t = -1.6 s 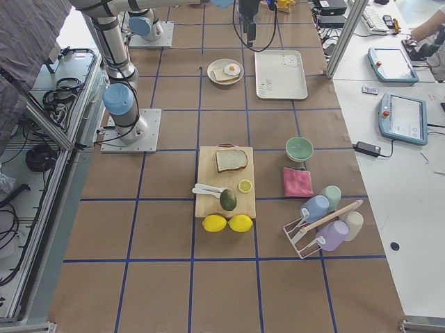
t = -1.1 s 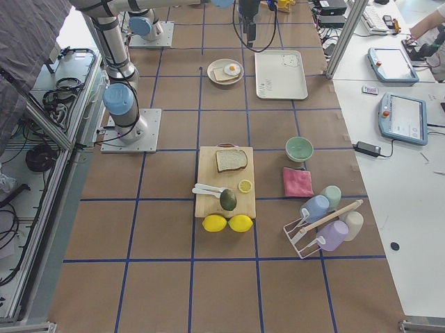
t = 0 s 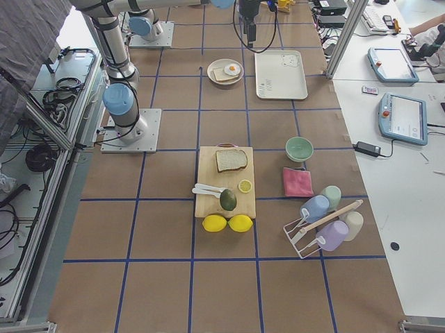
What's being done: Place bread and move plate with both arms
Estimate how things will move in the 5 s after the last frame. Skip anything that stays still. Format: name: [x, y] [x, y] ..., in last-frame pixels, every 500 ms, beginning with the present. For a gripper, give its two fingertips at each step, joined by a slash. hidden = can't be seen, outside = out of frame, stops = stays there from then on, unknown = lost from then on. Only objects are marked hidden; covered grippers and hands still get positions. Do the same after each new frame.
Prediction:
robot's right gripper: [247, 35]/[250, 48] [247, 35]/[250, 48] [247, 35]/[250, 48] [247, 35]/[250, 48] [247, 36]/[250, 48] [250, 43]/[252, 57] [245, 96]/[245, 109] [235, 134]/[235, 147] [233, 145]/[233, 159] [229, 148]/[229, 161] [227, 151]/[228, 160]

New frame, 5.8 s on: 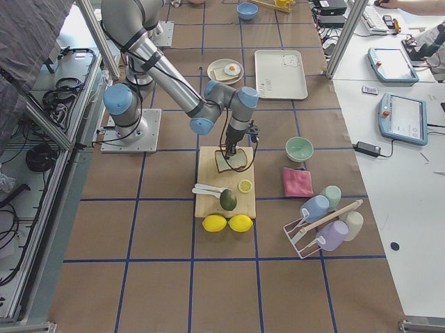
bread slice: [231, 160] [232, 159] [242, 137] [243, 104] [236, 79] [232, 74] [227, 70] stops
robot's right gripper: [226, 157]/[226, 159] [228, 156]/[228, 157] [238, 138]/[238, 140] [244, 94]/[244, 95] [228, 70]/[228, 71] [222, 66]/[222, 67] [223, 67]/[223, 68] [222, 67]/[222, 67] [223, 65]/[221, 68] [225, 63]/[222, 68] [228, 56]/[224, 62]

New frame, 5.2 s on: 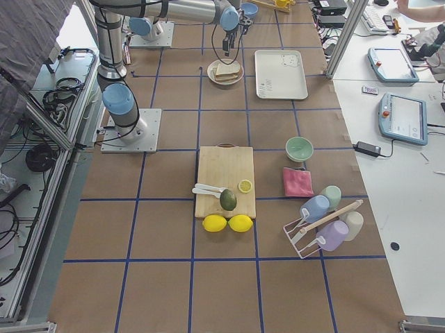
bread slice: [227, 69] [227, 69] [227, 69] [227, 69] [227, 69] [227, 69] [228, 69] [233, 67] [243, 61] [256, 57] [277, 54]
round cream plate: [225, 71] [225, 71] [225, 71] [225, 71] [225, 71] [225, 71] [225, 71] [230, 68] [240, 63] [253, 58] [274, 56]
robot's left gripper: outside outside outside outside/[236, 4] [228, 27]/[231, 35] [221, 51]/[226, 58] [220, 60]/[223, 65] [221, 62]/[222, 63] [228, 57]/[228, 57] [246, 47]/[246, 47] [265, 46]/[265, 46]
robot's right gripper: [233, 48]/[228, 55] [248, 37]/[245, 47] [254, 33]/[256, 45] [251, 32]/[255, 44] [248, 33]/[252, 46] stops

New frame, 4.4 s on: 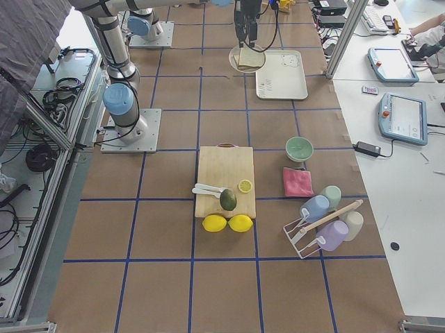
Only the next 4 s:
bread slice: [251, 58] [272, 55] [281, 56] [281, 61] [282, 66] stops
round cream plate: [248, 58] [269, 56] [277, 59] [278, 64] [278, 69] stops
robot's left gripper: [241, 49]/[241, 49] [261, 45]/[262, 45] [272, 51]/[272, 52] [270, 59]/[271, 59] [264, 44]/[269, 47] [243, 15]/[249, 20] outside/[230, 3] outside outside

